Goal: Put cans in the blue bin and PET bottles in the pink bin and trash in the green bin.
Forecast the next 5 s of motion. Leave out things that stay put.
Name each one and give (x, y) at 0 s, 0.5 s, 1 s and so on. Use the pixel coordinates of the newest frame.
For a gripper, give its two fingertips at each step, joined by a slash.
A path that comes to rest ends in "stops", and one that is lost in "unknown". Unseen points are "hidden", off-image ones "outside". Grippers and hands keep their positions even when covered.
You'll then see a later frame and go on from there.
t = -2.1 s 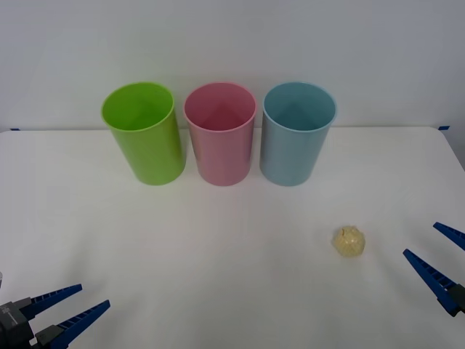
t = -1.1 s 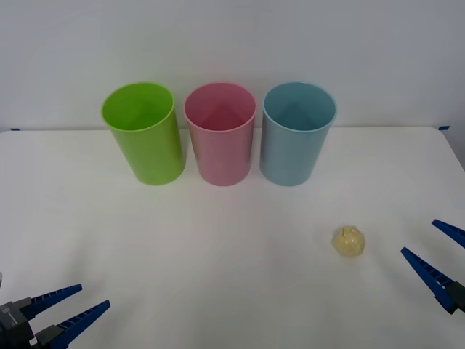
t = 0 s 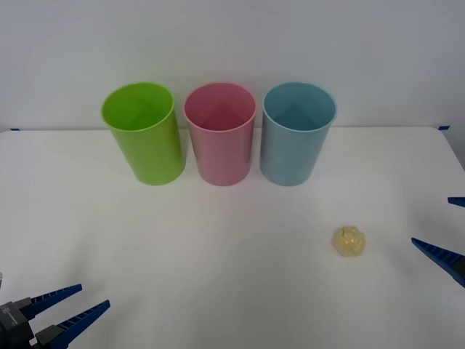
crumpled yellow paper ball: (349, 241) (349, 241) (349, 241) (349, 241) (349, 241) (349, 241) (349, 241) (348, 241) (345, 239) (342, 236) (336, 229)
robot's right gripper: (417, 240)/(450, 202) (410, 245)/(443, 208) (391, 253)/(421, 217) (368, 254)/(395, 221) (352, 252)/(379, 221) (341, 252)/(366, 222) (336, 254)/(361, 225) (331, 253)/(356, 224) (336, 245)/(349, 230) (341, 237)/(342, 235) (319, 230)/(320, 228)

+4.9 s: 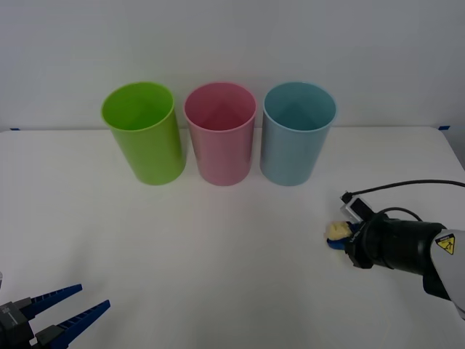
crumpled yellow paper ball: (340, 235) (326, 214) (309, 176) (289, 130) (270, 83) (217, 52) (165, 42) (131, 47) (121, 55) (131, 70) (134, 83)
robot's right gripper: (328, 233)/(330, 231) (305, 212)/(307, 209) (327, 179)/(329, 177) (317, 132)/(319, 130) (250, 70)/(252, 68) (193, 42)/(195, 40) (144, 36)/(147, 35) (111, 44)/(114, 43) (111, 54)/(114, 53) (122, 72)/(125, 70) (124, 85)/(127, 84)

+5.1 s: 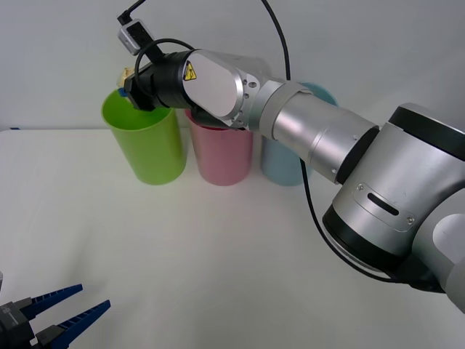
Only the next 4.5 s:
robot's right gripper: (124, 86)/(127, 84) (122, 86)/(125, 84) (112, 86)/(134, 71) (105, 92)/(142, 67) (93, 67)/(134, 43) (130, 41)/(171, 17) (218, 87)/(251, 53) (274, 173)/(302, 129) (288, 226)/(310, 177) (302, 231)/(322, 186)

